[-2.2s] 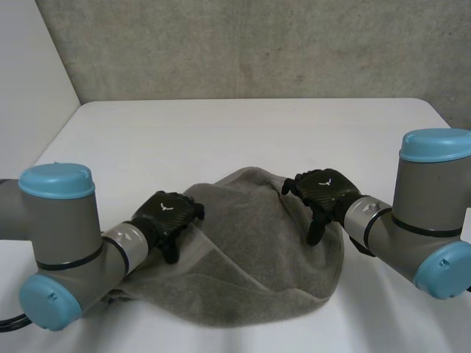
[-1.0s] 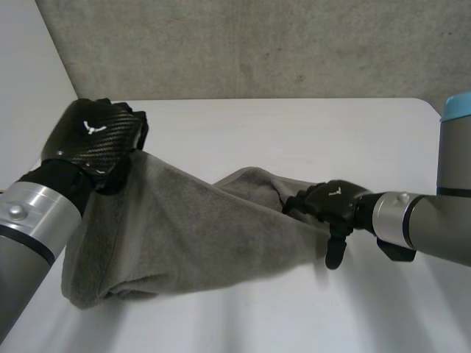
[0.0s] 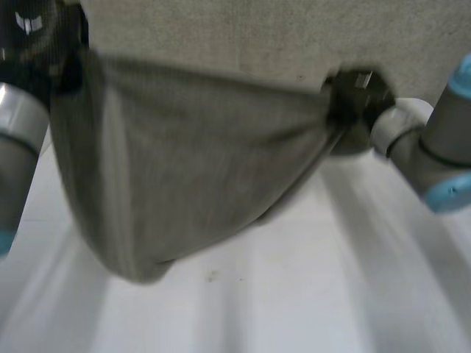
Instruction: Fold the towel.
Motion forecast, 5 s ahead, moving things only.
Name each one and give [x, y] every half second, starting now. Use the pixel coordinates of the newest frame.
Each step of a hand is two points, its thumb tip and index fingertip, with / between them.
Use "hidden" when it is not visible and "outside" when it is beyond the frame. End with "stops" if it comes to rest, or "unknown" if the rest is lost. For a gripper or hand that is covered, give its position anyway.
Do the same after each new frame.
gray towel: [188, 153] [235, 139] [245, 166] [252, 183] [252, 185] [254, 185] [256, 197] [255, 215] [254, 200] stops
left hand: [80, 66]/[85, 47] [114, 122]/[119, 109] [114, 167]/[120, 153] [105, 185]/[110, 170] [104, 187]/[109, 172] [104, 189]/[109, 174] [95, 217]/[103, 200] [95, 231]/[105, 213] [126, 176]/[133, 161] [137, 172]/[149, 124] [126, 193]/[135, 126]
right hand: [333, 121]/[325, 99] [344, 150]/[331, 130] [350, 204]/[339, 176] [361, 228]/[353, 197] [360, 222]/[350, 207] [367, 219]/[362, 203] [402, 221]/[394, 215] [411, 213]/[401, 209] [376, 155]/[365, 132] [379, 141]/[368, 89] [393, 195]/[374, 139]

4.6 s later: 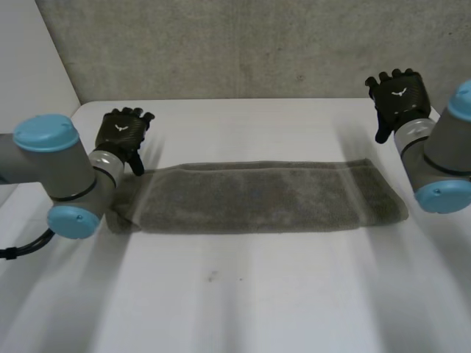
gray towel: [254, 198] [254, 198] [283, 200] [303, 203] [296, 206] [279, 208] [280, 207] [280, 207] [270, 207] [233, 210] [237, 213]
left hand: [139, 173]/[152, 116] [123, 198]/[131, 129] [127, 207]/[133, 137] [130, 214]/[135, 144] [141, 210]/[148, 138] [194, 201]/[209, 129] [251, 206]/[275, 138] [240, 220]/[257, 158] [201, 231]/[209, 167] [170, 213]/[173, 142] [195, 194]/[196, 120]
right hand: [380, 140]/[369, 82] [396, 209]/[375, 154] [436, 201]/[424, 169] [407, 177]/[396, 158] [310, 179]/[287, 140] [311, 236]/[285, 175] [353, 251]/[332, 201] [352, 233]/[335, 201] [326, 221]/[308, 196] [228, 238]/[200, 204] [280, 217]/[259, 152]

